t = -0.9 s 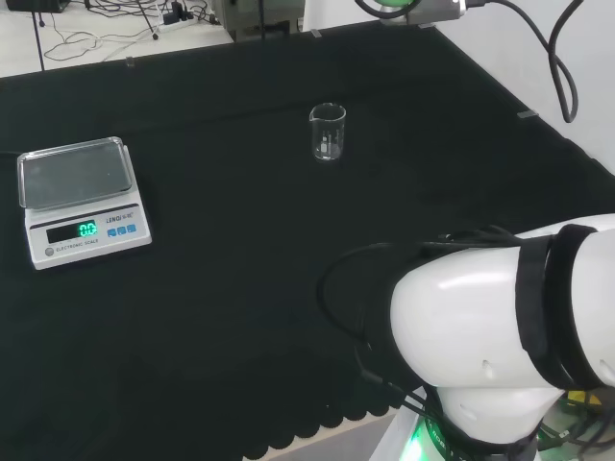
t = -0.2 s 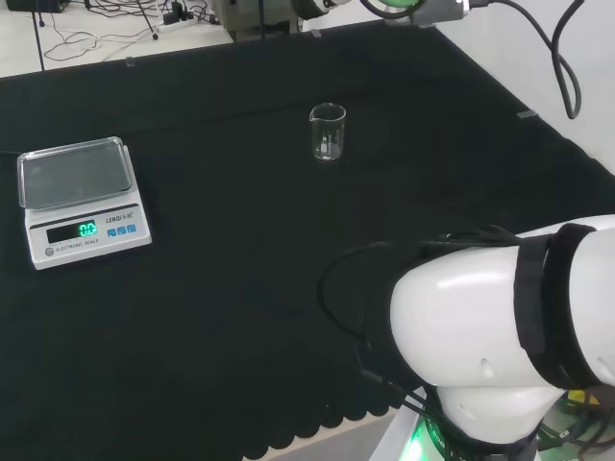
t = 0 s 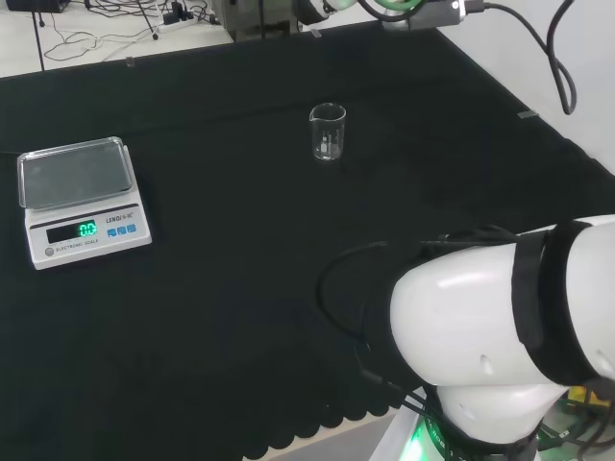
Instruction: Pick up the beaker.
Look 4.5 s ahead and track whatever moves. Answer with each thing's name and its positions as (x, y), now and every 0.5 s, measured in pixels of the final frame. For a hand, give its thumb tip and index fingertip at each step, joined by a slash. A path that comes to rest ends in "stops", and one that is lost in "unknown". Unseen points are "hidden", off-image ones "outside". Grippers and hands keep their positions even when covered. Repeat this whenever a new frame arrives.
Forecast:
white robot hand: (296, 21)/(326, 8) (301, 40)/(338, 19) (301, 66)/(340, 35) (299, 80)/(334, 46) (291, 92)/(323, 58) (288, 110)/(319, 75) (292, 129)/(320, 92) (298, 149)/(316, 109) (311, 163)/(307, 117) (319, 168)/(304, 118)

